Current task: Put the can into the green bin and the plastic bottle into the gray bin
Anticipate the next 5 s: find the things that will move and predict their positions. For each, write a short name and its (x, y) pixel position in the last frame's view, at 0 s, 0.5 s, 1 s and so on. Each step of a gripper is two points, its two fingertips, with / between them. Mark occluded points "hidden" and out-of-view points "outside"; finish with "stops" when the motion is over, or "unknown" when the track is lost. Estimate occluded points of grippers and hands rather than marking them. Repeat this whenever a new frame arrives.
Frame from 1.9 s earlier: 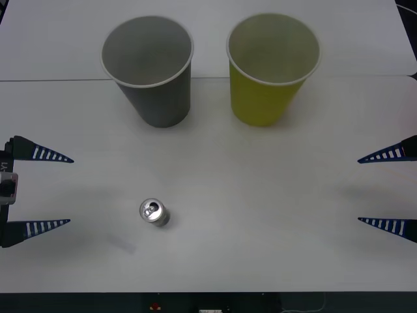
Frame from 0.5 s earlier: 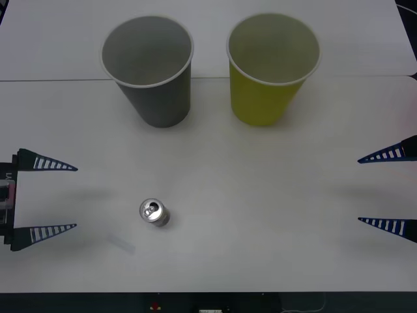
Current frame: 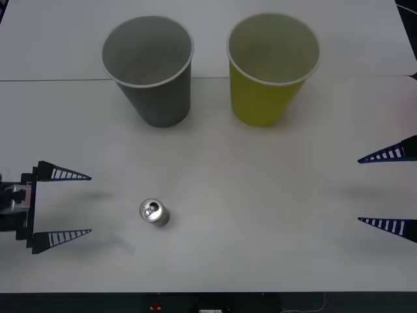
black Pepsi can: (155, 213) (155, 213) (155, 213) (155, 213) (155, 212) (155, 212) (158, 207) (163, 198) (169, 188) (177, 175) (185, 155)
robot's left gripper: (91, 228)/(92, 180) (112, 232)/(113, 186) (132, 233)/(131, 188) (159, 230)/(156, 187) (168, 229)/(165, 188) (168, 215)/(167, 206) (170, 209)/(170, 207) (177, 203)/(177, 201) (182, 190)/(182, 188) (191, 178)/(190, 176) (200, 158)/(198, 156)

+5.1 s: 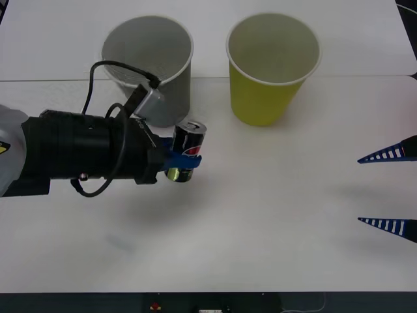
black Pepsi can: (186, 151) (205, 102) (246, 47) (269, 22) (281, 27) (277, 33) (261, 87) stops
robot's left gripper: (201, 154)/(199, 152) (218, 108)/(216, 106) (256, 53)/(254, 51) (279, 26)/(277, 24) (287, 27)/(285, 25) (297, 37)/(279, 16) (295, 56)/(267, 17) (258, 90)/(239, 45) (203, 125)/(197, 75) (156, 155)/(156, 104) (121, 174)/(124, 123)

